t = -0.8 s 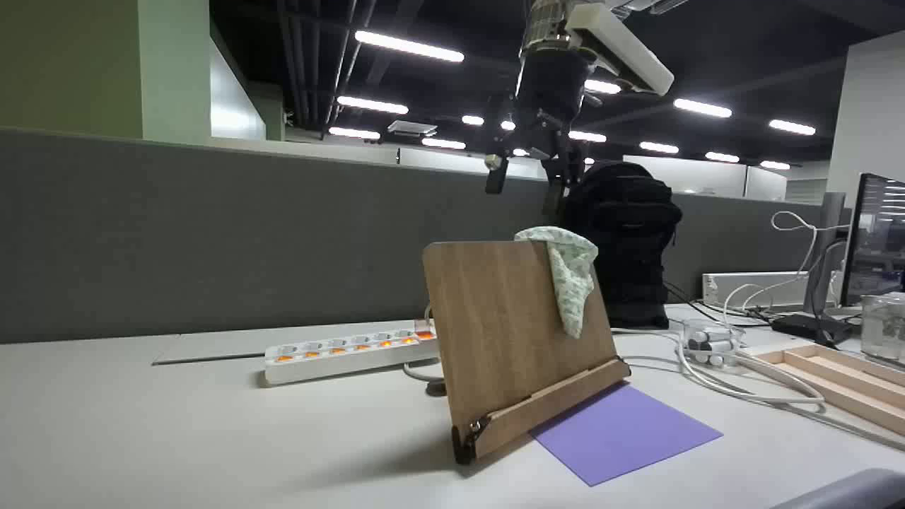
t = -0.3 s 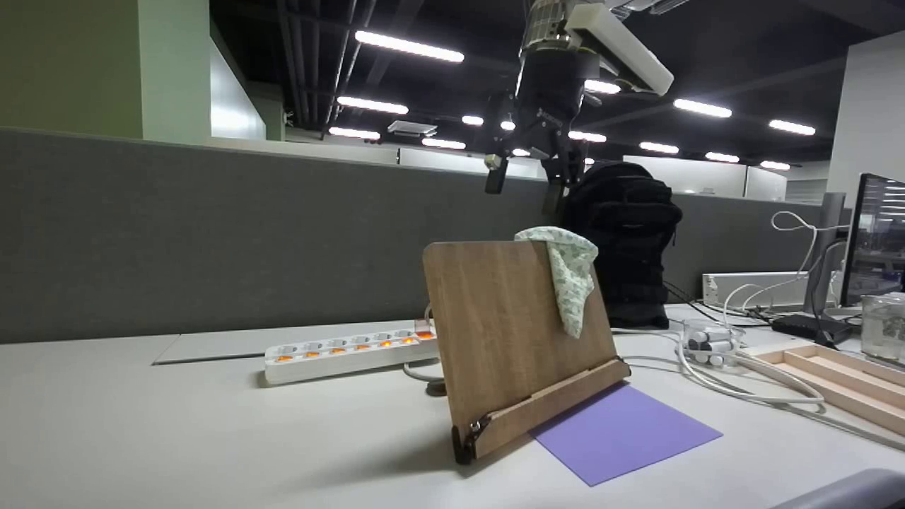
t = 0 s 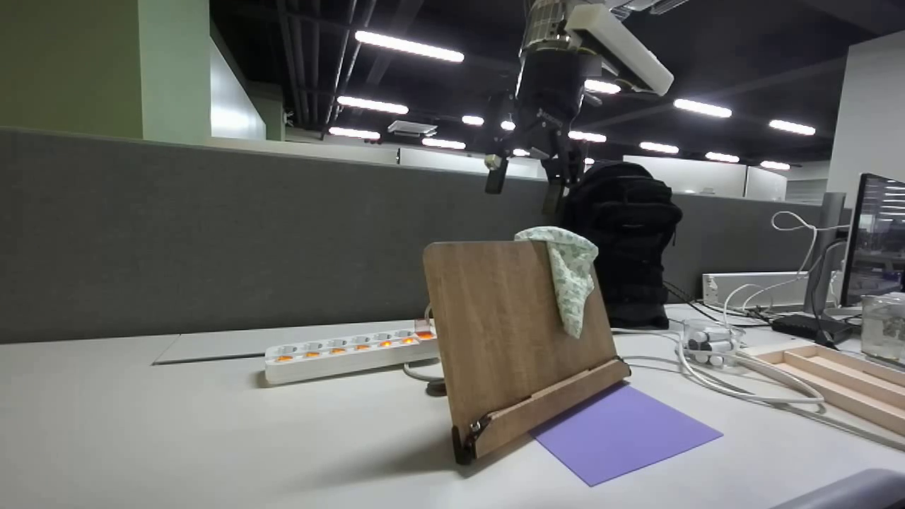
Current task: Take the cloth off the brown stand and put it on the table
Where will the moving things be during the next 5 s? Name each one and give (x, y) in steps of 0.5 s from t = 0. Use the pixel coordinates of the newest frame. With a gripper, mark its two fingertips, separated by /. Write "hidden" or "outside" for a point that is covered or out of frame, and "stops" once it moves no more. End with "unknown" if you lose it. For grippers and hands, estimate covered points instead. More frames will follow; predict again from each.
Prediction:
green patterned cloth: (567, 269) (567, 269) (567, 269) (567, 269) (567, 269) (567, 269) (567, 269) (567, 269) (568, 270) (578, 285) (615, 343)
gripper: (547, 214)/(496, 194) (569, 188)/(524, 178) (619, 177)/(576, 173) (617, 187)/(582, 194) (585, 190)/(558, 198) (561, 217)/(540, 220) (564, 228)/(547, 230) (563, 235)/(556, 236) (562, 237)/(562, 237) (584, 244)/(584, 244) (637, 274)/(636, 275)

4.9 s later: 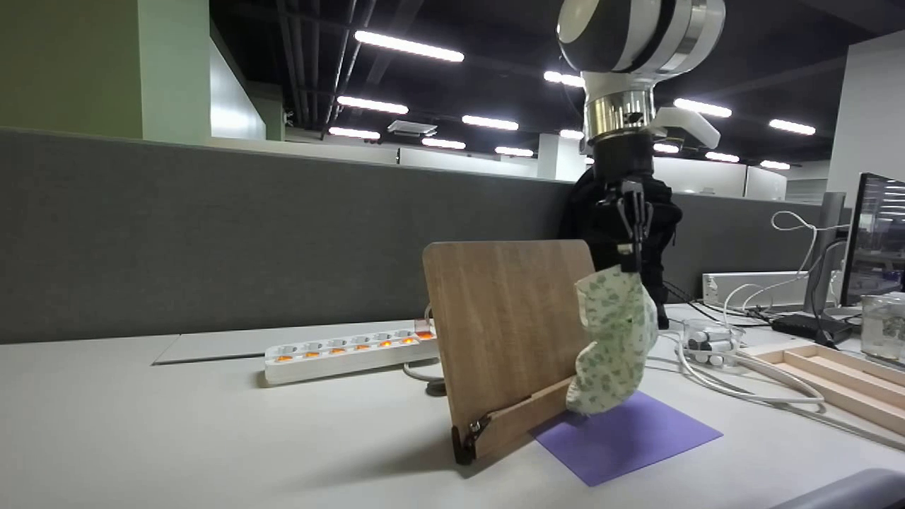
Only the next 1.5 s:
green patterned cloth: (614, 338) (624, 373) (634, 407) (643, 440)
gripper: (632, 271)/(632, 271) (663, 291)/(663, 291) (659, 288)/(639, 288) (652, 276)/(606, 275)

